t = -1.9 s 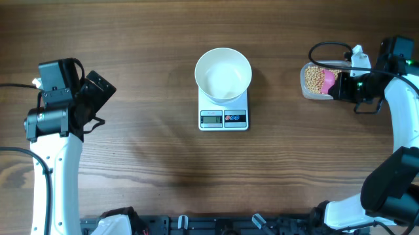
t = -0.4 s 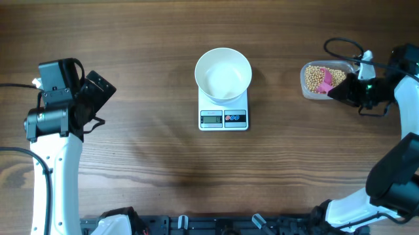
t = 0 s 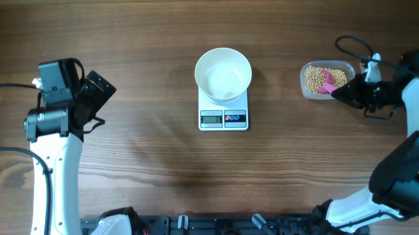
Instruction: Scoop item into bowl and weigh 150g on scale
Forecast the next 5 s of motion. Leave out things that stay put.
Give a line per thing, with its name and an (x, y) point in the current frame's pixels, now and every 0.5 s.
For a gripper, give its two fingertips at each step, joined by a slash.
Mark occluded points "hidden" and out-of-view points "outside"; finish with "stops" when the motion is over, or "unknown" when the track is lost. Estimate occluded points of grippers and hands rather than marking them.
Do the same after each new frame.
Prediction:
pink measuring scoop: (327, 82) (328, 82) (330, 82) (335, 80) (340, 77) (346, 74) (341, 68) (287, 66) (267, 63) (247, 59) (234, 57)
robot's right gripper: (333, 94)/(333, 94) (338, 94)/(338, 94) (340, 94)/(340, 94) (351, 96)/(351, 96) (356, 95)/(356, 95) (360, 94)/(359, 94) (357, 90)/(357, 90) (306, 85)/(306, 86) (280, 78)/(280, 78) (260, 71)/(260, 72) (254, 65)/(254, 65)

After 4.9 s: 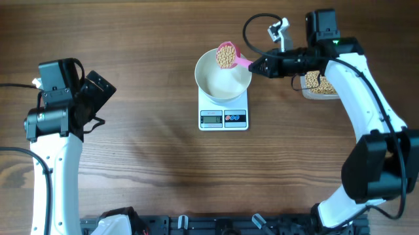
pink measuring scoop: (232, 57) (238, 57) (236, 65) (236, 66) (235, 63) (231, 63) (224, 59) (263, 55) (371, 60) (344, 67) (344, 74)
robot's right gripper: (251, 68)/(251, 68) (254, 70)/(255, 70) (247, 77)/(247, 77) (250, 76)/(250, 76) (246, 74)/(247, 74) (242, 76)/(242, 76) (237, 73)/(237, 73) (259, 49)/(259, 49) (371, 79)/(371, 79) (347, 80)/(347, 80) (351, 85)/(351, 85)

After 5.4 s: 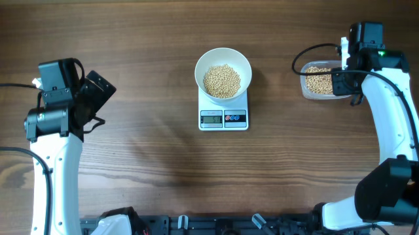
pink measuring scoop: (344, 74) (344, 74) (344, 74) (344, 74) (343, 75) (343, 76) (339, 76) (332, 77) (327, 78) (325, 80) (325, 82)
robot's left gripper: (79, 112)/(104, 85) (171, 124)/(195, 121) (173, 118)/(203, 121) (171, 117)/(201, 120) (171, 116)/(201, 120) (175, 114)/(204, 118) stops
robot's right gripper: (350, 86)/(351, 86) (348, 85)/(349, 85) (348, 86)/(348, 86) (348, 86)/(348, 86) (348, 86)/(348, 86) (348, 86)/(348, 86) (345, 87)/(345, 87) (334, 94)/(334, 94) (320, 95)/(321, 95) (324, 92)/(324, 92) (330, 92)/(331, 92)

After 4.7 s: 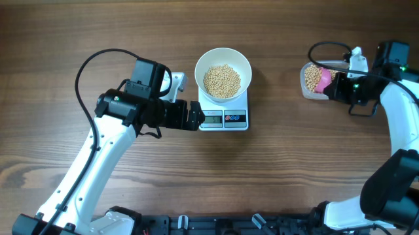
pink measuring scoop: (324, 82) (326, 83) (329, 84) (330, 80) (338, 77) (340, 66) (308, 50) (250, 48) (234, 50) (233, 58) (234, 59)
robot's right gripper: (325, 91)/(326, 91) (336, 93)/(336, 94) (335, 97)/(335, 97) (338, 94)/(338, 95) (348, 93)/(348, 93) (357, 85)/(357, 85) (320, 75)/(320, 75) (272, 68)/(272, 68) (253, 70)/(253, 69) (248, 76)/(248, 75) (250, 75)/(250, 75)

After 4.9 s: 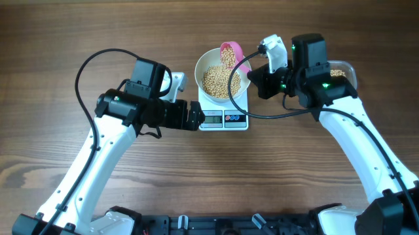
pink measuring scoop: (234, 57) (234, 63) (230, 66) (229, 66) (231, 62) (231, 61) (241, 52) (244, 49) (241, 49) (236, 52) (283, 60)
robot's left gripper: (175, 114)/(204, 118) (175, 114)/(204, 118) (175, 114)/(204, 118) (175, 114)/(204, 118) (175, 114)/(204, 118) (175, 114)/(204, 117) (181, 114)/(210, 117) (181, 119)/(212, 128) (178, 116)/(210, 123) stops
robot's right gripper: (250, 75)/(250, 75) (249, 81)/(249, 80) (248, 84)/(248, 84) (244, 85)/(244, 85) (249, 81)/(249, 81) (245, 81)/(246, 81) (252, 75)/(252, 75) (256, 71)/(256, 70) (250, 73)/(250, 73) (249, 74)/(250, 73) (327, 79)/(328, 79)

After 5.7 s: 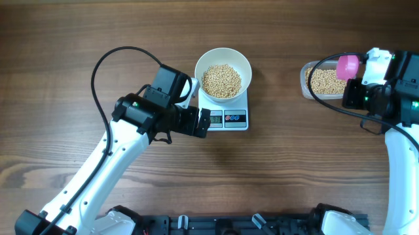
pink measuring scoop: (349, 70) (352, 70) (352, 71) (340, 72) (339, 78) (333, 80) (326, 82) (322, 84) (326, 83) (331, 82) (334, 82)
robot's right gripper: (350, 88)/(350, 88) (350, 90)/(351, 90) (357, 88)/(357, 88) (346, 89)/(346, 89) (342, 97)/(343, 97) (327, 99)/(327, 99) (320, 99)/(321, 99) (322, 98)/(322, 99) (329, 96)/(329, 96) (331, 96)/(331, 97) (345, 97)/(345, 97)

